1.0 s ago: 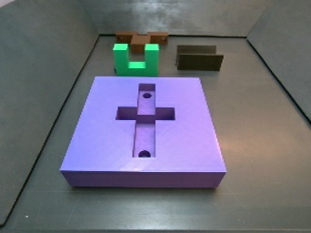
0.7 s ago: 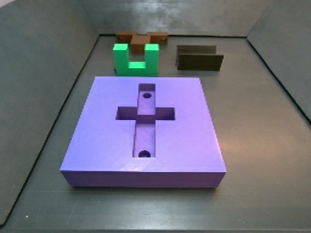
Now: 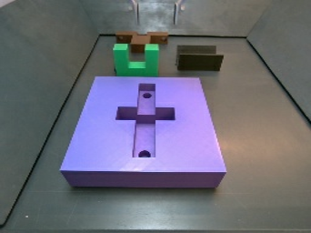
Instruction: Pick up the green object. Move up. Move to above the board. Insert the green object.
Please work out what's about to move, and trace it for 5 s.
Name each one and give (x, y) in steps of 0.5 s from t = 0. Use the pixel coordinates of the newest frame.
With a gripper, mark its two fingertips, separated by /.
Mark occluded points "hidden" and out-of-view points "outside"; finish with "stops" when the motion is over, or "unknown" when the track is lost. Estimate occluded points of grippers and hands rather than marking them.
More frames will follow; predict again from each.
green U-shaped block: (137, 61) (137, 61) (137, 61) (137, 61) (137, 61) (138, 58) (136, 37) (134, 17) hidden hidden hidden
gripper: (174, 21)/(138, 22) (175, 39)/(139, 39) (172, 53)/(137, 54) (160, 61)/(144, 61) (160, 61)/(145, 61) (161, 57)/(145, 57) (160, 58)/(145, 58) (162, 27)/(145, 27) outside outside outside

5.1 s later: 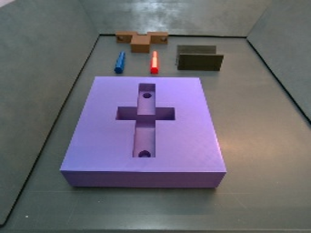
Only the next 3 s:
green U-shaped block: hidden hidden hidden (147, 75) (150, 89) (149, 89) (144, 94)
gripper: outside outside (187, 47)/(160, 47) (183, 71)/(159, 71) (185, 85)/(161, 84) (183, 85)/(160, 84) (178, 91)/(155, 90)

